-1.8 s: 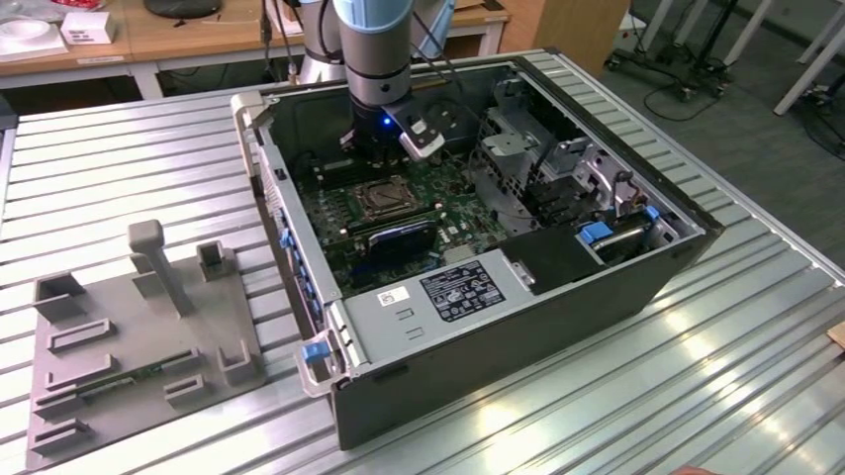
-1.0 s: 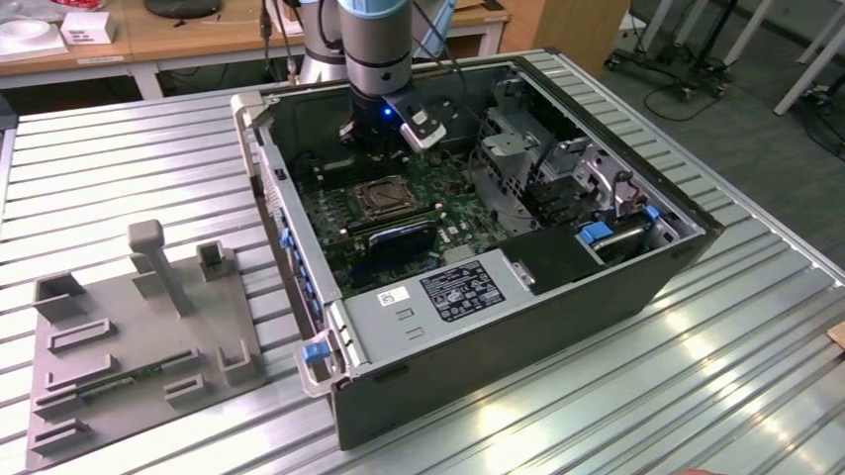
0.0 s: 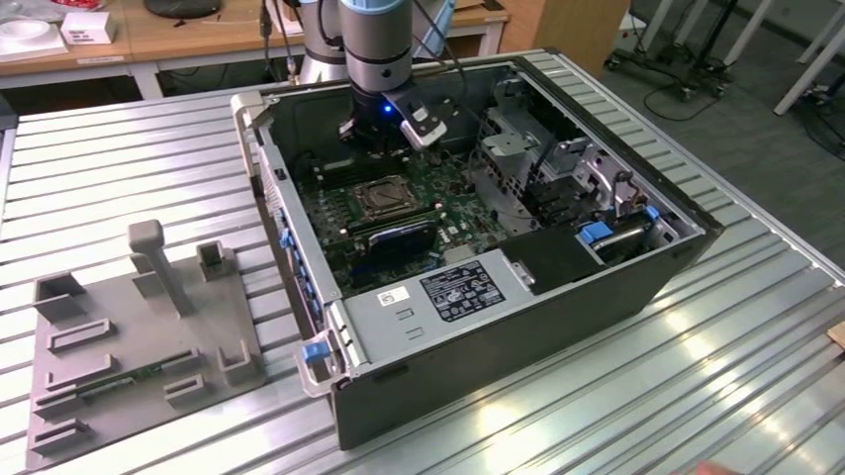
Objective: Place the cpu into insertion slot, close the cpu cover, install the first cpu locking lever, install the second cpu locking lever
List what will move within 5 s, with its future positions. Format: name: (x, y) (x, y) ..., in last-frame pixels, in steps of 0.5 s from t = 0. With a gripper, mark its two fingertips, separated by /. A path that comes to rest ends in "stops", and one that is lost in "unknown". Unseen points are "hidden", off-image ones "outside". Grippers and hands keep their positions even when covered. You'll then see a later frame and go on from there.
gripper: (387, 166)/(387, 166) (387, 166)/(387, 166) (382, 174)/(381, 174) (379, 183)/(379, 183) (379, 183)/(378, 183) (379, 183)/(379, 183) (380, 182)/(379, 182) stops

